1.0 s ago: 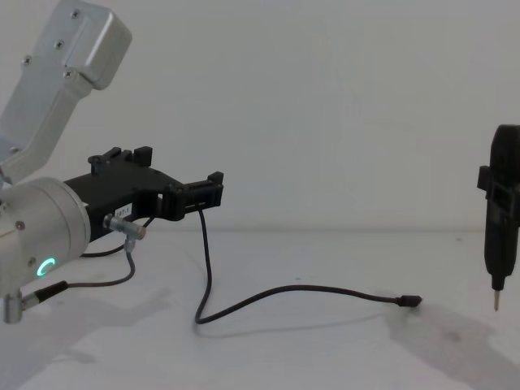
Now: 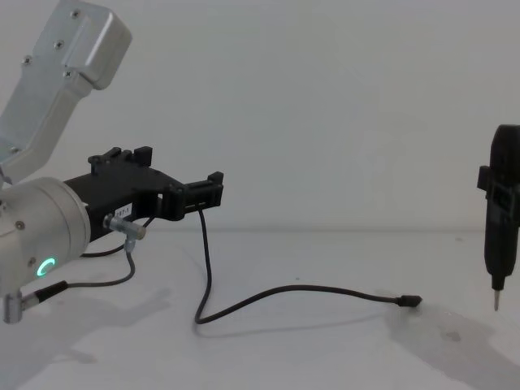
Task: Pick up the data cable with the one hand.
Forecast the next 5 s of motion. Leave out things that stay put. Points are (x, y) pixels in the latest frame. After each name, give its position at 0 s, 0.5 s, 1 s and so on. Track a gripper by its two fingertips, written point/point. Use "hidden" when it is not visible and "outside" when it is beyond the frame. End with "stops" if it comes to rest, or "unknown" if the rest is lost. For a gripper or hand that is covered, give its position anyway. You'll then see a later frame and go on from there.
left gripper: (145, 154)/(217, 178) (145, 154)/(217, 178) (145, 154)/(217, 178) (156, 153)/(225, 184) (186, 159)/(246, 204) (222, 184)/(276, 238) (260, 212)/(307, 274) (283, 229)/(328, 295) (296, 237)/(342, 303) (309, 245)/(350, 304) (320, 256)/(352, 301)

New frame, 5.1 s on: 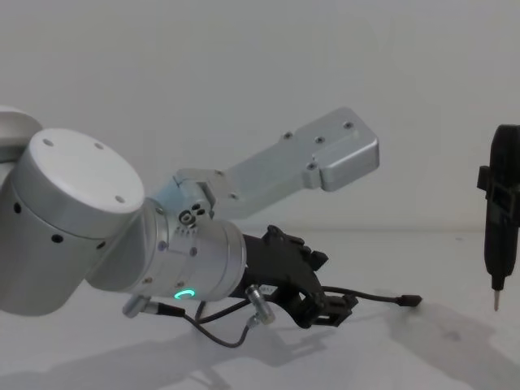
black data cable: (210, 278) (205, 275) (203, 275) (207, 262) (198, 249) (192, 246) (189, 244) stops
black voltage tester pen: (503, 207) (503, 207) (503, 207) (514, 147) (514, 86) (490, 66) (464, 82) (451, 100) (443, 110) (440, 110) (438, 109)
left gripper: (323, 258)/(353, 301) (332, 272)/(341, 285) (334, 275)/(340, 283) (337, 249)/(342, 258) (319, 231)/(324, 242) (309, 224)/(314, 236) (305, 222)/(310, 234) stops
right gripper: (483, 180)/(494, 173) (483, 180)/(494, 173) (483, 180)/(494, 173) (498, 119)/(509, 113) (498, 46)/(510, 42) (474, 15)/(484, 13) (447, 36)/(457, 34) (434, 63)/(444, 59) (426, 79)/(436, 75) stops

